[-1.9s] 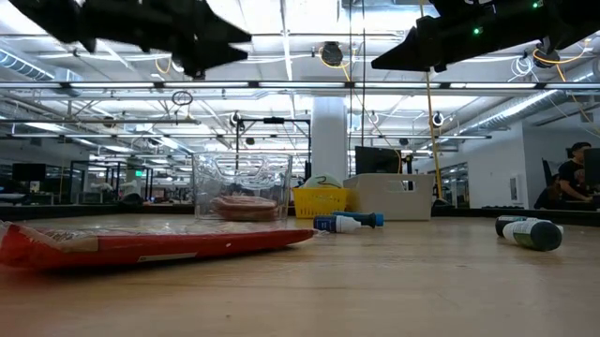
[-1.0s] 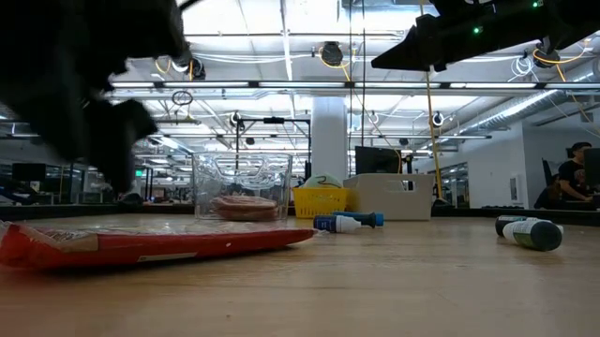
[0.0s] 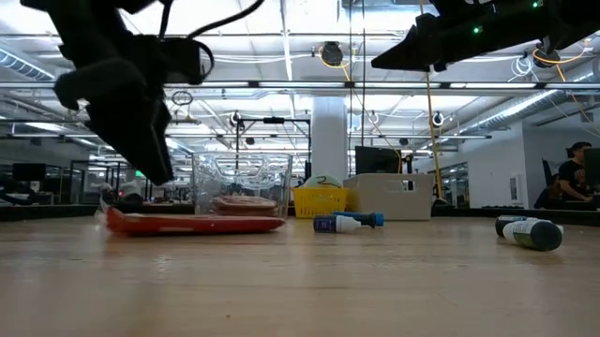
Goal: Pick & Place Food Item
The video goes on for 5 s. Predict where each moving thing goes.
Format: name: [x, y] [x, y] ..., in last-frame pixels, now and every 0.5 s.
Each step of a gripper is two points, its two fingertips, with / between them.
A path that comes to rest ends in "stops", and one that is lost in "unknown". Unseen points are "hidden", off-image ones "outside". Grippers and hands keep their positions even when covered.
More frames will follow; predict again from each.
red food packet: [192, 223] [192, 223] [192, 223] [204, 221] [208, 221] [208, 221] [222, 223] [240, 225] [250, 227] stops
blue-label dropper bottle: [337, 224] [337, 224] [337, 224] [337, 224] [337, 224] [337, 224] [369, 224] [410, 224] [435, 224] stops
robot's left gripper: [168, 180]/[160, 183] [136, 174]/[117, 173] [138, 200]/[114, 211] [144, 181]/[138, 199] [195, 178]/[205, 185] [270, 203]/[285, 190] [221, 227]/[221, 192] [217, 155]/[225, 131] [194, 179]/[213, 169] [203, 194]/[219, 183] [205, 222]/[221, 216]

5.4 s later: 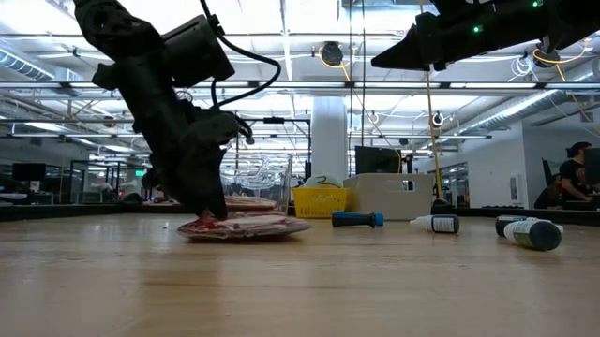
red food packet: [245, 226] [257, 213] [277, 147] [263, 75] [247, 85] [250, 119] [253, 141] [251, 152] [245, 156] [244, 175] [243, 199]
robot's left gripper: [212, 219]/[222, 215] [226, 208]/[226, 207] [269, 92]/[269, 92] outside [245, 43]/[245, 43] [248, 95]/[248, 95] [249, 96]/[249, 96] [241, 107]/[241, 107] [234, 110]/[237, 108] [235, 98]/[250, 89] [251, 30]/[259, 12]
robot's right gripper: [374, 61]/[379, 63] [374, 61]/[380, 63] [374, 62]/[379, 64] [374, 62]/[379, 64] [374, 63]/[379, 64] [374, 62]/[379, 64] [374, 63]/[380, 65] [375, 68]/[380, 69] [374, 68]/[380, 69] [374, 67]/[380, 69] [387, 53]/[389, 57]

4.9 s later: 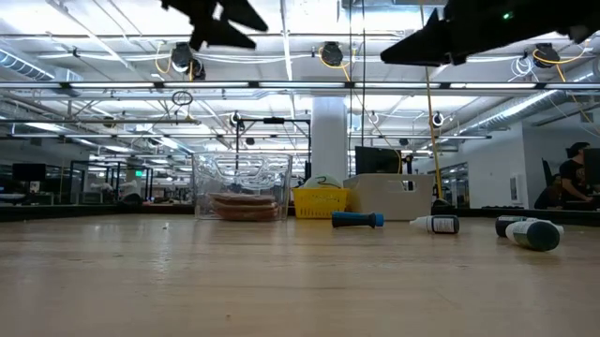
black dropper bottle with white cap: [528, 227] [536, 227] [543, 227] [554, 228] [563, 229] [563, 229] [563, 230] [559, 230] [554, 226] [539, 208] [478, 162]
brown-label dropper bottle: hidden hidden [516, 227] [487, 227] [447, 229] stops
robot's left gripper: [255, 47]/[266, 32] [218, 20]/outside [204, 42]/[197, 12] [204, 45]/[196, 15] [203, 49]/[196, 19] stops
robot's right gripper: [381, 55]/[384, 58] [444, 108]/[442, 111] [503, 194]/[501, 187] [546, 215]/[539, 210] [576, 192]/[558, 196] [576, 221]/[560, 218] [585, 233]/[568, 228] [577, 231]/[570, 229] [558, 229]/[550, 227] [548, 227]/[545, 226] [490, 162]/[489, 166]

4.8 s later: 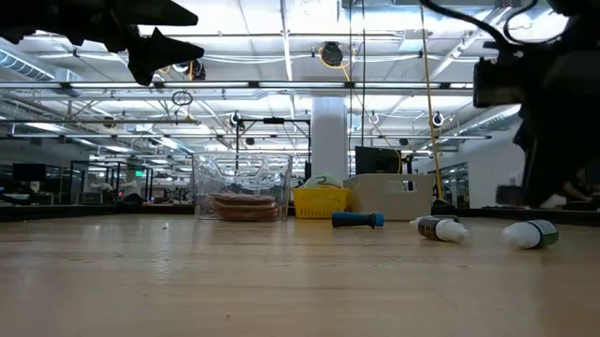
black dropper bottle with white cap: [530, 198] [400, 110] [351, 105] [363, 128] [367, 147] hidden hidden hidden hidden hidden hidden
robot's right gripper: [527, 197]/[525, 199] [403, 110]/[402, 117] [349, 106]/[351, 109] [359, 127]/[362, 130] [365, 143]/[368, 144] [370, 185]/[374, 185] [372, 194]/[376, 194] [372, 194]/[378, 194] [366, 168]/[373, 168] [358, 115]/[362, 119] [376, 162]/[374, 166]

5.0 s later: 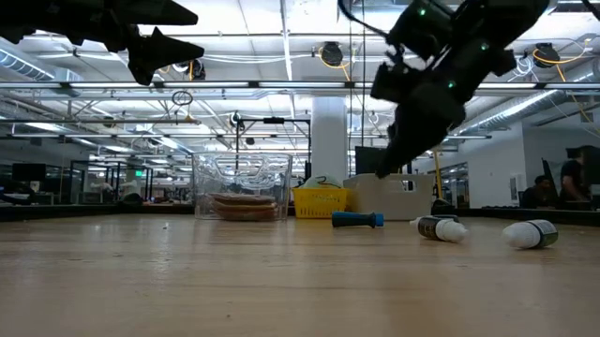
blue and black tool handle: [357, 219] [357, 219] [356, 220] [355, 220] [357, 220] [359, 192] [357, 155] [362, 144] [370, 151] [375, 155] hidden
robot's right gripper: [376, 162]/[374, 166] [372, 224]/[371, 222] [374, 226]/[373, 225] [375, 227]/[374, 226] [373, 223]/[373, 223] [369, 194]/[369, 195] [363, 154]/[365, 157] [366, 143]/[368, 146] [372, 151]/[375, 153] [383, 157]/[387, 158] [382, 153]/[386, 155]

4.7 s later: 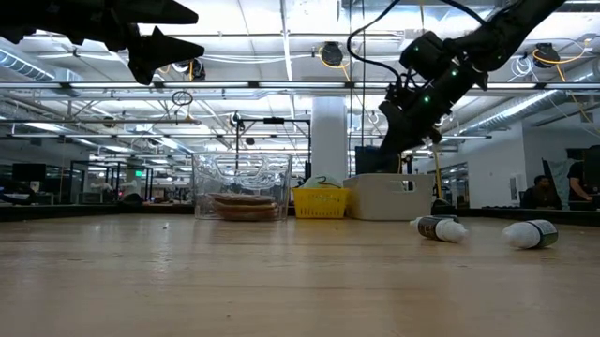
robot's right gripper: [382, 152]/[386, 153] [376, 164]/[381, 165] [383, 198]/[387, 198] [382, 198]/[388, 198] [379, 192]/[387, 192] [356, 128]/[361, 133] [378, 64]/[373, 79] [441, 157]/[434, 163] [424, 208]/[423, 204] [425, 223]/[424, 219] [424, 222]/[424, 220]

